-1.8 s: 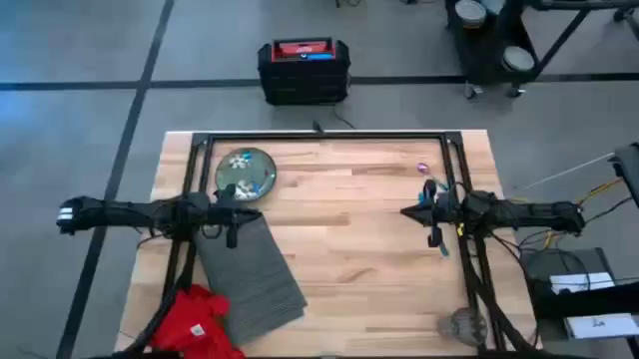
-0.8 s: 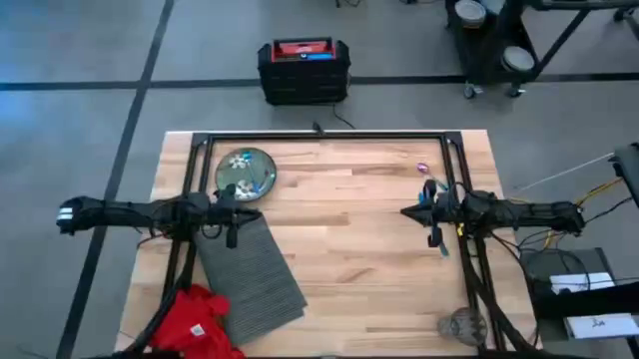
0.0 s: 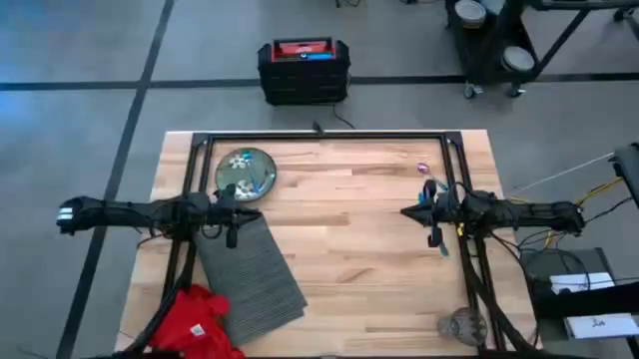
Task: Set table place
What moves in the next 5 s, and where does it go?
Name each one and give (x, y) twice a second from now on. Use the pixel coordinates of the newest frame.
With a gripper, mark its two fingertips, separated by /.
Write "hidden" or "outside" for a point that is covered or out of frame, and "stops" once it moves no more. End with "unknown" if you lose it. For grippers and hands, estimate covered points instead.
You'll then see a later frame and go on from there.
left gripper: (263, 213)/(263, 214) (263, 211)/(263, 213) (261, 205)/(261, 207) (277, 269)/(274, 273) (285, 303)/(270, 314) (285, 308)/(275, 316) (285, 313)/(280, 318) (285, 311)/(283, 313) (278, 305)/(276, 307) stops
right gripper: (400, 210)/(400, 212) (400, 210)/(400, 212) (400, 210)/(400, 212) (400, 210)/(400, 212) (400, 210)/(400, 212) (400, 210)/(400, 212) (400, 210)/(400, 212) (400, 210)/(400, 212) (400, 211)/(400, 213) (401, 212)/(401, 214) (383, 226)/(384, 229)

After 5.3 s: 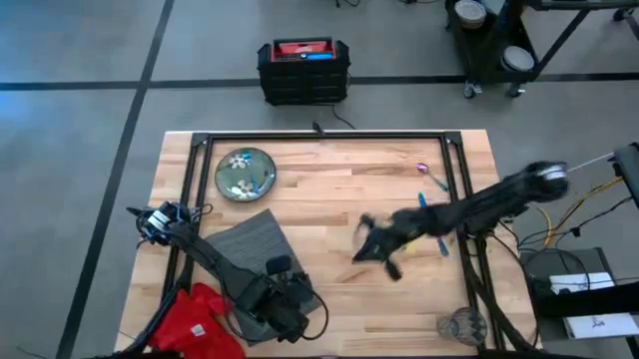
gray striped placemat: (257, 274) (257, 274) (271, 267) (295, 255) (299, 258) (300, 258) (304, 258) (323, 258) (342, 263) (340, 264) (332, 265)
left gripper: (271, 301)/(269, 303) (268, 301)/(266, 303) (260, 309)/(257, 311) (246, 323)/(244, 325) (249, 323)/(247, 325) (249, 312)/(247, 315) (251, 301)/(248, 304) (261, 289)/(258, 292) (273, 285)/(270, 288) (271, 279)/(268, 282) (259, 286)/(252, 291)
right gripper: (351, 259)/(352, 262) (294, 288)/(299, 302) (308, 288)/(312, 297) (351, 283)/(352, 287) (359, 280)/(361, 285) (349, 259)/(351, 263) (344, 245)/(345, 248) (358, 257)/(359, 260) (370, 259)/(371, 262) (370, 260)/(371, 263) (369, 254)/(370, 257)

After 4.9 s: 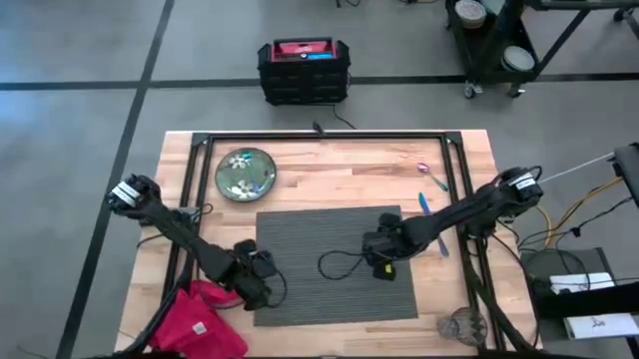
red cloth napkin: (198, 324) (198, 324) (198, 325) (214, 307) (253, 263) (271, 250) (275, 250) (282, 246) (290, 240) (305, 218) (321, 217)
left gripper: (265, 283)/(262, 286) (237, 295)/(223, 303) (220, 301)/(211, 306) (225, 284)/(223, 287) (248, 238)/(246, 241) (265, 222)/(263, 225) (268, 222)/(266, 225) (267, 218)/(265, 221) (266, 211)/(264, 214) (262, 189)/(260, 192) (273, 193)/(272, 196)
right gripper: (367, 254)/(368, 257) (371, 258)/(372, 261) (366, 266)/(367, 269) (350, 261)/(352, 267) (326, 245)/(327, 258) (308, 253)/(307, 268) (307, 270)/(306, 278) (314, 265)/(314, 269) (323, 252)/(323, 256) (356, 209)/(356, 212) (368, 207)/(368, 210)

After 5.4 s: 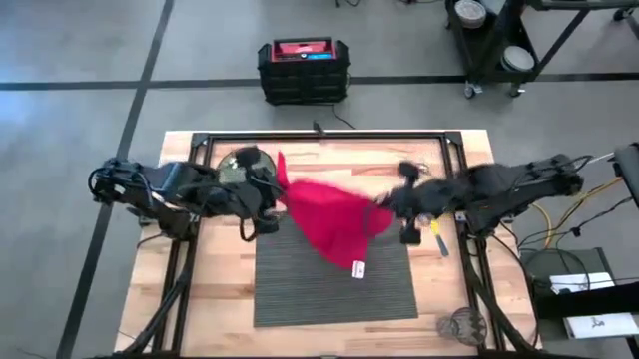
red cloth napkin: (334, 216) (323, 241) (323, 241) (323, 241) (323, 241) (323, 235) (333, 230) (343, 204) (337, 167) (331, 176) (332, 208)
left gripper: (283, 195)/(282, 198) (276, 242)/(274, 246) (291, 252)/(282, 268) (294, 254)/(288, 263) (294, 254)/(292, 257) (284, 244)/(283, 247) (276, 222)/(275, 225) (268, 184)/(267, 187) (256, 135)/(255, 138) (257, 166)/(256, 169) (262, 231)/(261, 234)
right gripper: (377, 204)/(377, 207) (358, 269)/(359, 272) (354, 274)/(355, 277) (354, 275)/(355, 278) (355, 273)/(356, 276) (368, 255)/(369, 258) (384, 216)/(385, 219) (399, 170)/(400, 173) (405, 128)/(405, 131) (398, 169)/(398, 172) (391, 237)/(392, 240)

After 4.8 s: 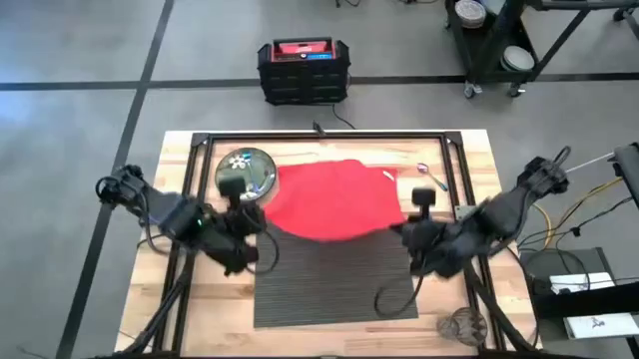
red cloth napkin: (332, 199) (332, 220) (331, 241) (330, 256) (330, 247) (330, 238) (330, 231) stops
left gripper: (263, 216)/(262, 219) (261, 253)/(261, 256) (260, 289)/(259, 292) (261, 311)/(260, 314) (269, 278)/(268, 281) (275, 244)/(274, 247) (274, 221)/(273, 224) (274, 216)/(271, 219) (274, 220)/(268, 224) (274, 242)/(270, 246) (272, 250)/(269, 254)
right gripper: (391, 224)/(392, 227) (391, 257)/(392, 260) (391, 289)/(392, 292) (391, 308)/(392, 311) (387, 274)/(388, 277) (381, 240)/(382, 243) (375, 217)/(376, 220) (372, 211)/(374, 215) (372, 216)/(376, 221) (380, 236)/(381, 240) (380, 243)/(381, 247)

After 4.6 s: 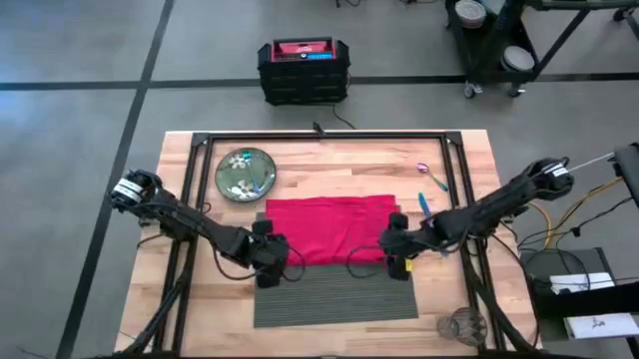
red cloth napkin: (330, 230) (330, 231) (329, 232) (329, 233) (329, 233) (328, 233) (326, 230) (321, 233) (318, 236) stops
left gripper: (274, 246)/(271, 250) (272, 251)/(269, 255) (271, 255)/(268, 259) (271, 265)/(268, 269) (273, 276)/(270, 280) (276, 275)/(273, 279) (277, 273)/(274, 277) (271, 277)/(268, 281) stops
right gripper: (381, 240)/(382, 244) (380, 244)/(381, 248) (379, 248)/(380, 252) (382, 252)/(383, 256) (386, 257)/(387, 261) (383, 256)/(384, 260) (382, 253)/(383, 257) (384, 259)/(385, 263) (382, 261)/(383, 265) (379, 257)/(380, 261) (377, 256)/(378, 260)

